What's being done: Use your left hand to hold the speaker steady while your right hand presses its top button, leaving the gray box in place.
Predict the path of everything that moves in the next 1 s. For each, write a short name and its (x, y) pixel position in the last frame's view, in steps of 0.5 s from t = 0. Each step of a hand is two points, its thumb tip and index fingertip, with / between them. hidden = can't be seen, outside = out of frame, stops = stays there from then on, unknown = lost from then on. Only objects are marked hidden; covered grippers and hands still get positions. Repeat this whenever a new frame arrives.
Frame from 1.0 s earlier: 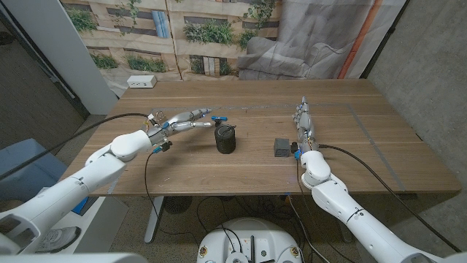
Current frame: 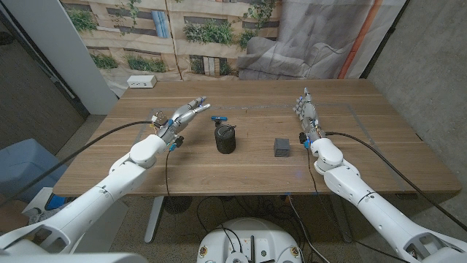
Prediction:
left robot hand: (209, 106)/(206, 97) (207, 100)/(202, 95) (201, 96)/(196, 94)

